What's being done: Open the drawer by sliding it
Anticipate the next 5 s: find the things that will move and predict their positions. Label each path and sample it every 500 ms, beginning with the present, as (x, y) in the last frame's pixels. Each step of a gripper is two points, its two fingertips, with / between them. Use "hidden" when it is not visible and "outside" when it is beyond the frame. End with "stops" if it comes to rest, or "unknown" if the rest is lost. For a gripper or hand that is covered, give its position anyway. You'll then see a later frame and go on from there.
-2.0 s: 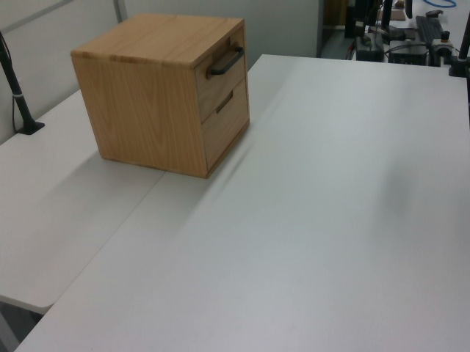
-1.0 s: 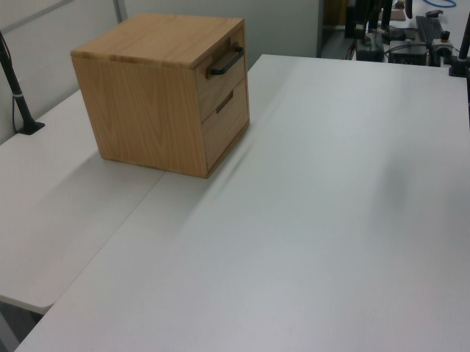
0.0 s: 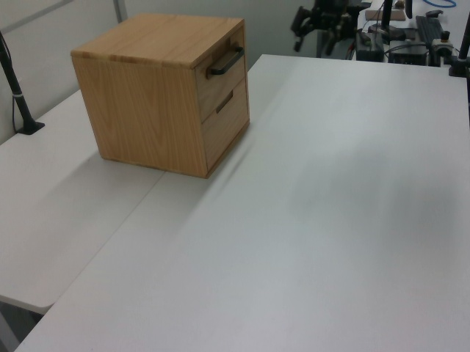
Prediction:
gripper: (326, 55)/(297, 52) (276, 63)/(248, 49) (239, 80)/(216, 61) (224, 73)/(216, 65) (224, 71)/(223, 70) (227, 72)/(227, 72) (235, 75)/(228, 70) (243, 60)/(233, 51) (243, 65)/(234, 57) (240, 74)/(231, 66) (241, 74)/(231, 66)

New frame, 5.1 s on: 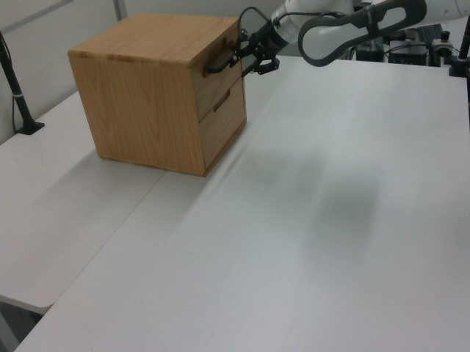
wooden drawer with black handle: (178, 69) (178, 69) (178, 68) (178, 68) (178, 68) (178, 68) (179, 68) (179, 68) (183, 69) (191, 70) (214, 72)
gripper: (242, 74)/(231, 66) (252, 78)/(233, 63) (257, 43)/(238, 25) (249, 51)/(233, 35) (234, 60)/(222, 46) (231, 63)/(223, 55) (226, 59)/(225, 58) (237, 70)/(225, 60) (234, 66)/(228, 61) (237, 66)/(232, 62) (267, 69)/(262, 65)

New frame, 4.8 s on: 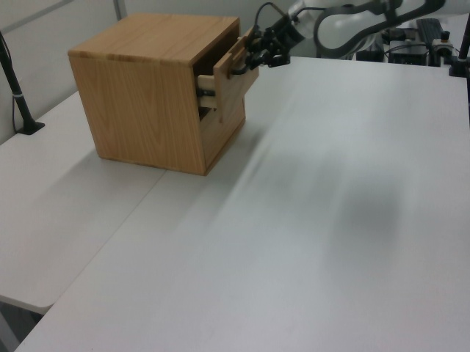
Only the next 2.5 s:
wooden drawer with black handle: (199, 70) (232, 73) (245, 75) (249, 75) stops
gripper: (251, 68)/(245, 63) (287, 72)/(281, 68) (302, 75)/(296, 71) (332, 74)/(305, 63) (364, 47)/(345, 52) (376, 46)/(368, 62)

